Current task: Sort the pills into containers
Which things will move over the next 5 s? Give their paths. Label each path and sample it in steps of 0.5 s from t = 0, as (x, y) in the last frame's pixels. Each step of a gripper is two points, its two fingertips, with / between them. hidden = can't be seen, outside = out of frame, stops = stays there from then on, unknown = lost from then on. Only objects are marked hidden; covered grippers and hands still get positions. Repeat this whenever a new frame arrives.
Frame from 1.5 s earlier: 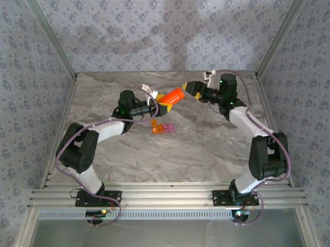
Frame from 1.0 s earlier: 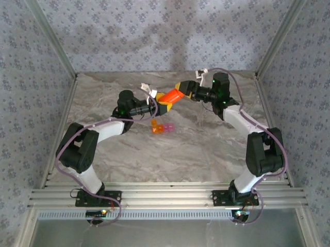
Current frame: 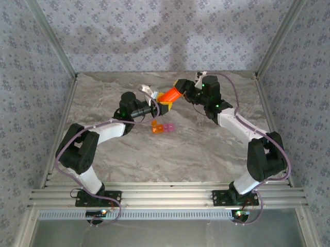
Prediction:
orange pill bottle: (170, 96) (169, 94) (167, 92) (168, 93) (169, 94) (169, 94) (173, 97) (185, 104) (194, 116) (195, 120) (195, 120)
robot's left gripper: (167, 97)/(172, 103) (167, 96)/(172, 102) (163, 94)/(167, 99) (165, 96)/(169, 101) (166, 95)/(170, 100) (167, 95)/(170, 100) (168, 95)/(174, 104) (161, 96)/(171, 106) (150, 96)/(163, 105) (144, 95)/(159, 103) (141, 95)/(156, 102)
robot's right gripper: (174, 84)/(178, 89) (175, 83)/(182, 91) (184, 82)/(191, 88) (173, 82)/(180, 88) (170, 81)/(175, 86) (171, 82)/(174, 86) (175, 85)/(179, 89) (188, 91)/(194, 94) (195, 105)/(203, 106) (194, 110)/(202, 111) (189, 113)/(203, 113)

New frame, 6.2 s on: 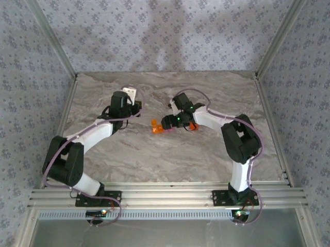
robot's left gripper: (140, 103)/(140, 103) (145, 109)/(145, 109) (150, 111)/(150, 111) (153, 115)/(153, 115) (153, 115)/(153, 115) (153, 115)/(153, 115) (155, 118)/(155, 118) (156, 125)/(156, 125) (156, 128)/(156, 128) stops

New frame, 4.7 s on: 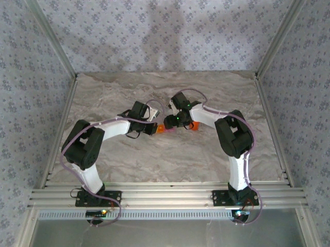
robot's left gripper: (156, 129)/(156, 129) (157, 128)/(157, 128) (156, 130)/(156, 130) (156, 130)/(156, 130) (157, 130)/(157, 130) (155, 130)/(155, 130) (155, 130)/(155, 130) (156, 130)/(156, 130) (156, 130)/(156, 130) (150, 115)/(153, 116) (98, 102)/(119, 102)
robot's right gripper: (168, 126)/(178, 124) (168, 126)/(178, 124) (167, 126)/(178, 124) (167, 126)/(177, 124) (167, 126)/(177, 124) (167, 126)/(177, 124) (167, 126)/(177, 124) (167, 126)/(177, 124) (168, 126)/(178, 124) (166, 116)/(177, 115) (201, 85)/(219, 88)

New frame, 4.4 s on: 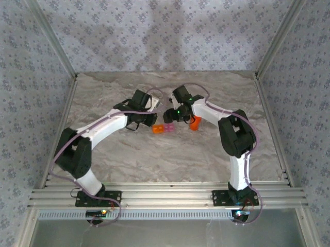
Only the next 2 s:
robot's left gripper: (153, 118)/(154, 119) (113, 101)/(132, 104) (84, 117)/(104, 114) (93, 123)/(111, 122) (94, 116)/(111, 115)
robot's right gripper: (167, 120)/(177, 119) (189, 88)/(206, 89) (224, 103)/(242, 110) (225, 115)/(243, 119) (222, 118)/(240, 120)

